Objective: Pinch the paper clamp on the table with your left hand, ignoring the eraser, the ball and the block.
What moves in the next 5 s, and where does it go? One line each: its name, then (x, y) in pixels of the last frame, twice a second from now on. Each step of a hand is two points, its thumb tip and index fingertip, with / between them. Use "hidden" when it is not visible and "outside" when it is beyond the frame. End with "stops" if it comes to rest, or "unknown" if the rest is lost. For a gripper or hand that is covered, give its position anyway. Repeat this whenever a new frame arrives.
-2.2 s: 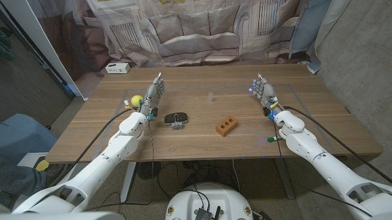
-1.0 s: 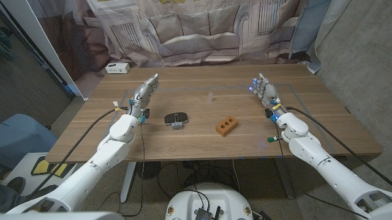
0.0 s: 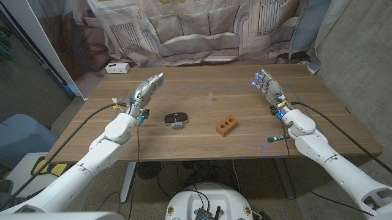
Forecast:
left robot hand: (162, 73)/(162, 77) (164, 76)/(160, 75) (164, 81)/(159, 77) (165, 84)/(157, 79) (167, 88)/(158, 80) (169, 94)/(160, 83) (169, 99)/(162, 87) (171, 104)/(165, 90) (170, 106)/(168, 91) (168, 109)/(168, 93) (167, 112)/(170, 95)

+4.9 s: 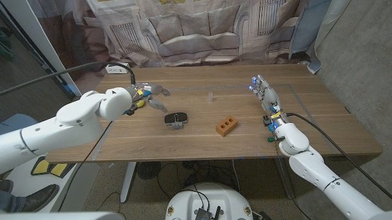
left robot hand: (166, 111)/(169, 95) (169, 116)/(172, 98) (172, 118)/(174, 101) (174, 120)/(175, 103) (175, 122)/(177, 106) (176, 124)/(179, 110) (177, 124)/(180, 111) (176, 125)/(180, 112) (176, 125)/(179, 114) stops

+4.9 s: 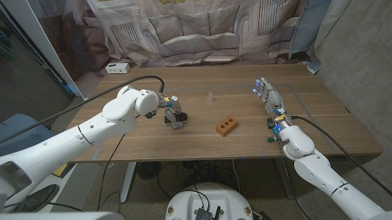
grey binder clip: (177, 124) (177, 124) (177, 125) (177, 125) (177, 123) (177, 122) (177, 118) (177, 111) (177, 106) (178, 103) (179, 103)
left robot hand: (175, 126)/(178, 116) (175, 125)/(178, 117) (175, 124)/(178, 118) (175, 124)/(178, 118) (175, 122)/(178, 117) (175, 120)/(178, 116) (175, 116)/(178, 111) (174, 110)/(177, 105) (174, 104)/(177, 99) (175, 101)/(178, 96) (178, 100)/(181, 95)

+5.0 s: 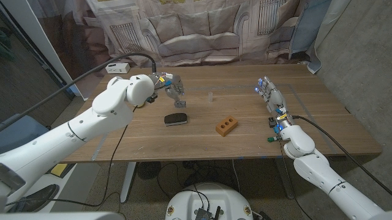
grey binder clip: (179, 103) (182, 101) (184, 100) (186, 97) stops
left robot hand: (178, 100)/(181, 95) (180, 99)/(183, 94) (182, 98)/(184, 93) (184, 95)/(187, 90) stops

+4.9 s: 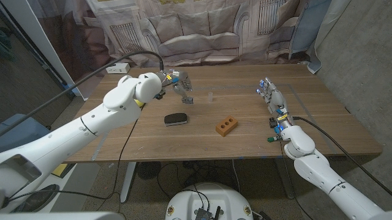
grey binder clip: (187, 99) (187, 99) (187, 100) (190, 99) (192, 99) (194, 103) (194, 105) (194, 108) stops
left robot hand: (186, 97)/(188, 92) (185, 97)/(188, 93) (185, 98)/(188, 93) (188, 97)/(190, 93) (190, 97)/(192, 92) (192, 101)/(192, 95) (192, 103)/(192, 98) (192, 106)/(192, 100) stops

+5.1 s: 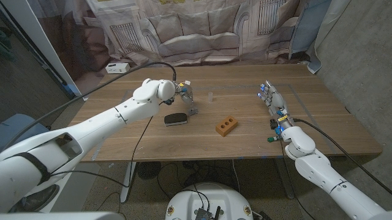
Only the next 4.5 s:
left robot hand: (190, 108)/(192, 101) (190, 105)/(191, 98) (189, 101)/(190, 94) (189, 96)/(187, 87) (190, 90)/(187, 82) (192, 82)/(187, 76) (191, 76)/(183, 73) (185, 73)/(178, 70) (179, 70)/(174, 70) (170, 70)/(170, 73)
right robot hand: (266, 81)/(262, 85) (266, 81)/(261, 85) (265, 81)/(260, 85) (262, 81)/(258, 85) (262, 79)/(257, 82) (268, 79)/(262, 82) (268, 78)/(262, 81) (264, 76)/(259, 79) (262, 76)/(257, 78) (260, 77)/(255, 79)

